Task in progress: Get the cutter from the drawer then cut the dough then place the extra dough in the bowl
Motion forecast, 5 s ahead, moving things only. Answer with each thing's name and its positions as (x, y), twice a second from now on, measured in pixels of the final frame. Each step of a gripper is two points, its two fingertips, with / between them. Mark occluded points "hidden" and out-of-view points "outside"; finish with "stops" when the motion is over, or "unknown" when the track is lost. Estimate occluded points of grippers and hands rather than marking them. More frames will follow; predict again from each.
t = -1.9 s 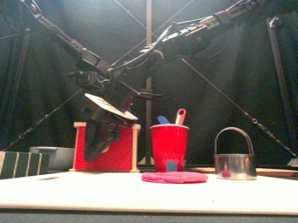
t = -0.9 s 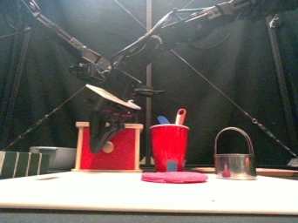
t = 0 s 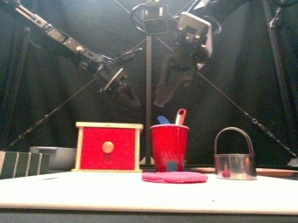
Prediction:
round metal cutter with handle: (235, 156) (235, 156) (235, 156) (235, 156) (215, 137) (179, 131) (177, 136) (175, 141) (173, 146) stops
robot's left gripper: (136, 100)/(138, 99) (131, 63)/(132, 60) (120, 57)/(121, 48) (117, 63)/(117, 54) (107, 81)/(108, 73) (100, 91)/(101, 83) (98, 93)/(100, 85) (98, 93)/(99, 86) (98, 98)/(99, 91) (100, 95)/(102, 88) (109, 67)/(108, 56)
robot's right gripper: (161, 92)/(162, 95) (204, 93)/(200, 103) (236, 131)/(227, 132) (236, 138)/(228, 139) (215, 115)/(213, 117) (178, 106)/(178, 111) (174, 115)/(173, 119) (170, 123)/(170, 125) (168, 124)/(168, 126) (157, 98)/(161, 109) (173, 65)/(173, 86)

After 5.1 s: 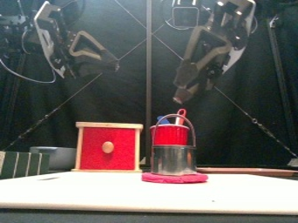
robot's left gripper: (110, 64)/(108, 51) (129, 69)/(122, 43) (135, 68)/(131, 40) (136, 59)/(132, 31) (136, 57)/(133, 28) (138, 57)/(135, 28) (137, 67)/(134, 42) (141, 97)/(137, 82) (154, 124)/(153, 112) (154, 126)/(155, 116) (154, 128)/(153, 122)
robot's right gripper: (179, 70)/(178, 91) (207, 93)/(202, 111) (196, 74)/(190, 95) (225, 15)/(204, 48) (245, 68)/(244, 104) (233, 84)/(225, 118) (219, 76)/(202, 102) (201, 94)/(195, 115) (200, 106)/(194, 126) (186, 116)/(185, 134) (185, 122)/(184, 129)

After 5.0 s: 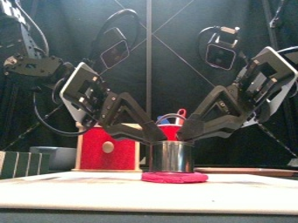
round metal cutter with handle: (172, 146) (170, 148) (169, 149) (169, 151) stops
robot's left gripper: (154, 128)/(153, 122) (149, 132)/(147, 129) (145, 142)/(141, 141) (143, 150)/(140, 149) (144, 156)/(141, 156) (143, 159)/(139, 159) (143, 161)/(139, 161) (143, 161)/(139, 161) (142, 163)/(138, 162) (143, 162)/(139, 161) (147, 160)/(142, 159)
robot's right gripper: (185, 122)/(184, 129) (188, 132)/(187, 138) (191, 145)/(190, 150) (193, 156)/(192, 161) (197, 162)/(196, 166) (198, 164)/(197, 167) (198, 165)/(197, 169) (199, 166)/(198, 170) (198, 166)/(197, 170) stops

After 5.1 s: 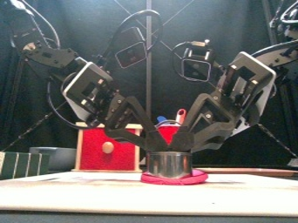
round metal cutter with handle: (169, 152) (167, 151) (165, 150) (160, 141) (163, 145) (164, 148) (165, 149) (166, 149) (169, 149) stops
flat pink dough: (174, 177) (171, 177) (167, 177) (155, 167) (163, 175) (163, 177) (164, 178) (166, 178) (169, 179) stops
robot's left gripper: (149, 158)/(144, 156) (151, 153)/(146, 150) (152, 133)/(144, 127) (159, 106)/(153, 96) (154, 112)/(148, 103) (154, 104)/(146, 93) (141, 121)/(132, 109) (126, 143)/(120, 136) (137, 141)/(133, 137) (133, 154)/(129, 152) (133, 157)/(128, 155)
robot's right gripper: (193, 163)/(192, 170) (189, 155)/(188, 166) (187, 134)/(184, 149) (183, 116)/(180, 134) (183, 114)/(180, 133) (182, 113)/(179, 132) (183, 113)/(180, 132) (181, 93)/(174, 117) (180, 101)/(167, 116) (175, 115)/(164, 123) (172, 116)/(166, 121)

